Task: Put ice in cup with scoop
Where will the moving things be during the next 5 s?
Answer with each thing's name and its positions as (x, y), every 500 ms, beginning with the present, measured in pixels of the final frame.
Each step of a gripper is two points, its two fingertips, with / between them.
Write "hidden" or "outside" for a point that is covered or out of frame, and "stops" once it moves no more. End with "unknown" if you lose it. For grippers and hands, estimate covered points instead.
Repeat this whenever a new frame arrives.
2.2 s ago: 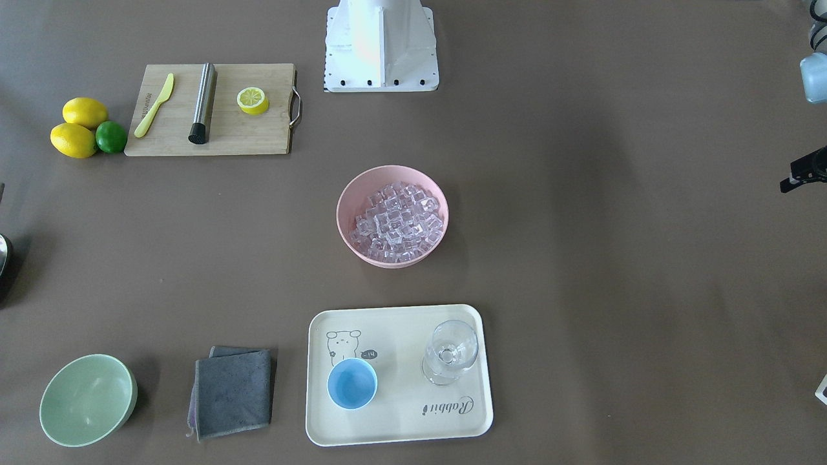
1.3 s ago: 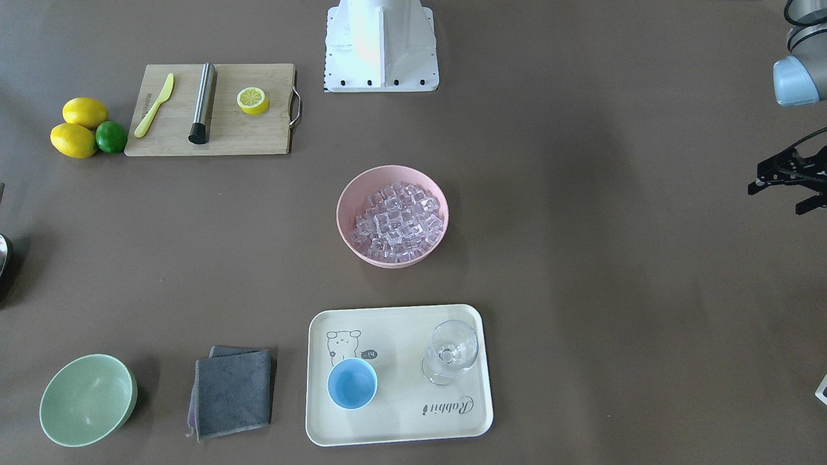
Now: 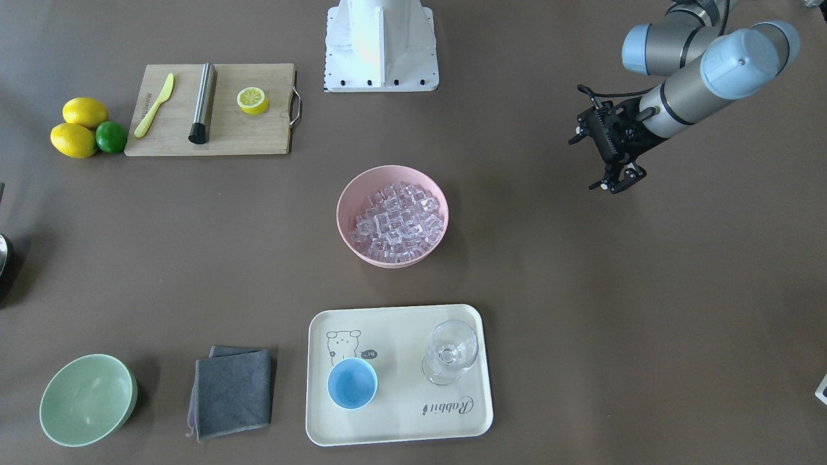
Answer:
metal scoop: (3, 253) (3, 253) (3, 253) (3, 253) (3, 253) (3, 253) (3, 253) (4, 251) (6, 249) (10, 243) (20, 230)
robot's left gripper: (588, 188)/(568, 147) (546, 195)/(532, 152) (504, 194)/(495, 152) (472, 198)/(466, 160) (453, 211)/(448, 173) (459, 219)/(450, 181) (465, 227)/(454, 188) (478, 232)/(466, 192) (470, 240)/(458, 200) (459, 249)/(449, 209) (449, 246)/(440, 205)
robot's right gripper: outside outside (2, 201)/outside (15, 201)/outside (17, 203)/outside (17, 202)/outside (20, 200)/outside (14, 198)/(2, 198) (20, 193)/(10, 194) (19, 184)/(8, 186) (0, 167)/outside

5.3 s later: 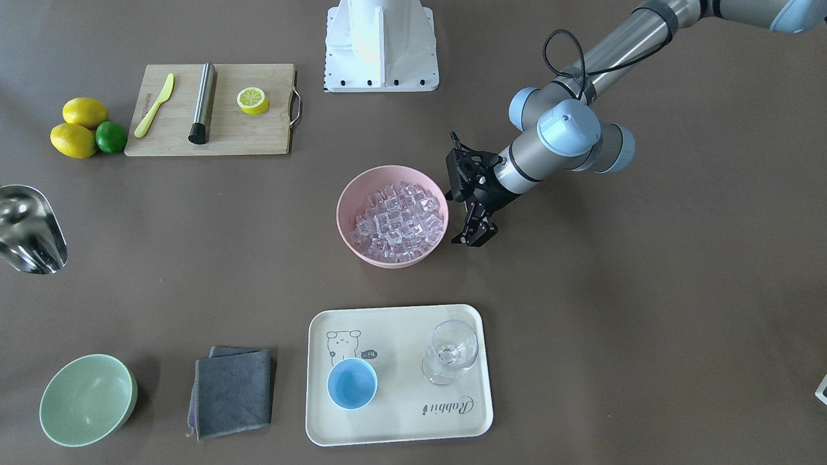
metal scoop: (25, 223) (71, 210) (118, 196) (163, 184) (208, 176) (240, 177) (267, 182) (293, 187) (303, 193) (314, 198) (328, 200)
robot's right gripper: outside outside (13, 163)/(2, 173) (89, 154)/(81, 164) (136, 149)/(130, 159) (152, 152)/(147, 163) (183, 158)/(178, 169) (214, 162)/(210, 173) (229, 166)/(225, 177) (239, 167)/(235, 178) (253, 169)/(250, 179)

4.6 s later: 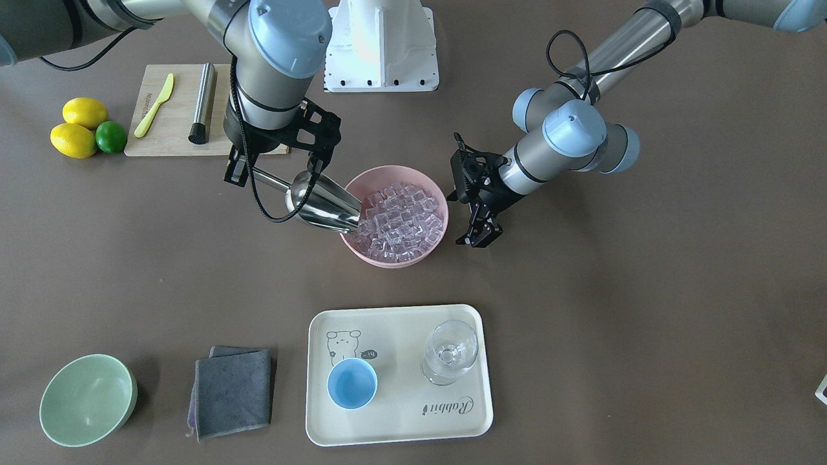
metal scoop: (315, 199) (331, 200) (339, 202) (346, 204) (350, 208) (353, 211) (356, 214) (358, 218) stops
robot's right gripper: (241, 167)/(237, 178) (257, 169)/(254, 180) (273, 171)/(271, 181) (277, 175)/(274, 185) (281, 179)/(279, 189) (283, 186)/(281, 196) (281, 193)/(278, 203) (282, 198)/(279, 208) (287, 205)/(285, 214) stops

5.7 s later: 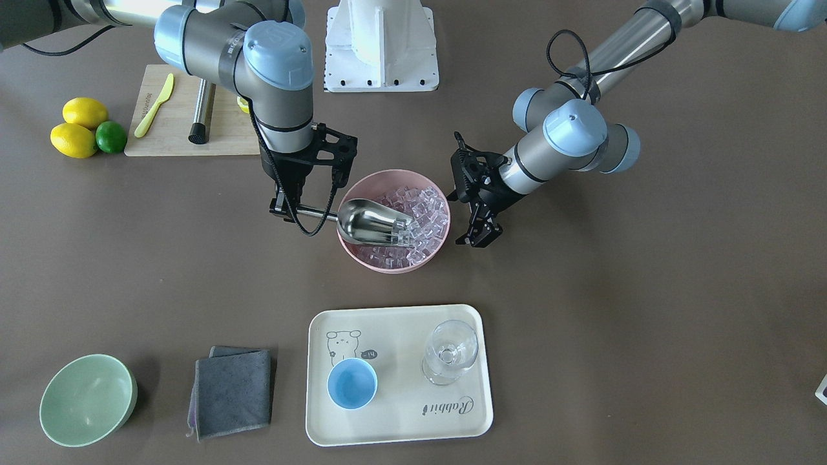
metal scoop: (363, 222) (364, 216) (364, 209) (364, 203) (355, 205) (327, 222) (291, 246) (254, 270) (249, 296) (254, 316) (275, 325)
clear ice cubes: (406, 230) (405, 223) (405, 216) (404, 209) (395, 212) (362, 232) (320, 260) (277, 288) (270, 315) (273, 335) (293, 342)
robot's left gripper: (453, 246)/(444, 206) (454, 246)/(444, 206) (454, 246)/(444, 206) (454, 246)/(445, 206) (454, 246)/(445, 206) (454, 246)/(445, 206) (454, 247)/(445, 206) (454, 247)/(445, 206) (455, 247)/(445, 206) (465, 246)/(455, 203) (479, 225)/(468, 181)
robot's right gripper: (295, 211)/(292, 220) (296, 205)/(293, 214) (302, 195)/(299, 204) (297, 195)/(294, 204) (289, 197)/(286, 207) (283, 198)/(279, 208) (269, 206)/(264, 216) (202, 229)/(194, 239) (188, 244)/(177, 252) (206, 255)/(196, 264) (217, 265)/(207, 275)

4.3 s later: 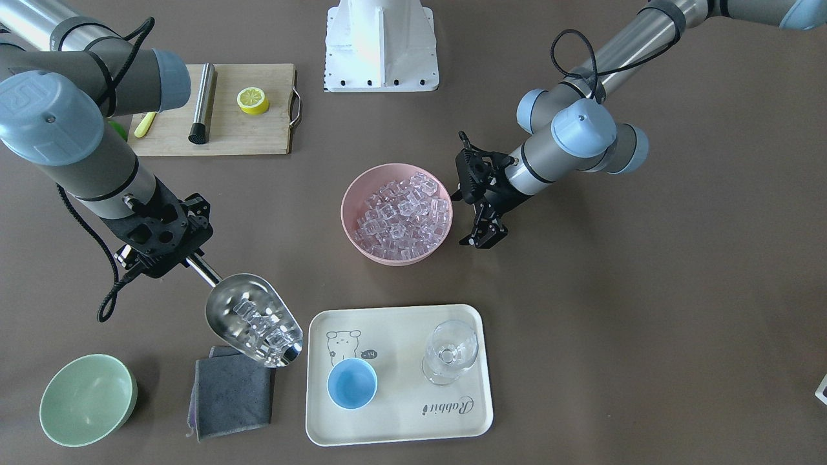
metal scoop: (247, 313) (267, 321) (286, 330) (292, 335) (298, 341) (300, 339) (298, 337) (229, 320) (144, 299) (66, 279) (47, 272)
clear ice cubes: (266, 332) (285, 339) (303, 347) (310, 353) (318, 359) (333, 367) (355, 381) stops
robot's left gripper: (458, 247)/(448, 205) (476, 237)/(466, 193) (496, 208)/(482, 163) (541, 205)/(520, 160) (604, 205)/(572, 164) (751, 198)/(702, 170) outside/(821, 166) outside outside outside outside
robot's right gripper: (200, 253)/(189, 262) (215, 262)/(204, 272) (219, 268)/(209, 278) (221, 270)/(211, 281) (223, 278)/(213, 290) (221, 278)/(211, 289) (217, 276)/(207, 288) (213, 269)/(203, 281) (146, 225)/(133, 233) (75, 201)/(62, 203) (47, 185)/(35, 185)

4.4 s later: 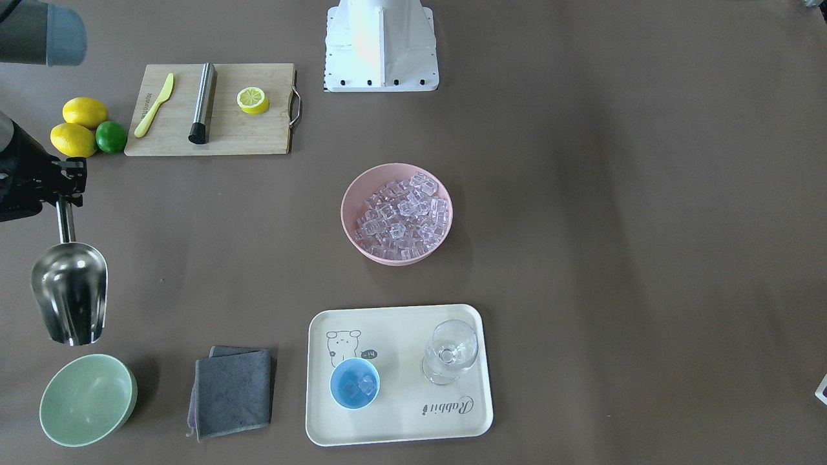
metal scoop: (68, 280) (49, 273) (30, 265) (18, 260) stops
robot's right gripper: (80, 202)/(67, 205) (48, 186)/(36, 186) (48, 189)/(38, 190) (45, 193)/(35, 193) (47, 195)/(35, 195) (57, 192)/(24, 194) (49, 185)/(2, 190) outside outside outside outside

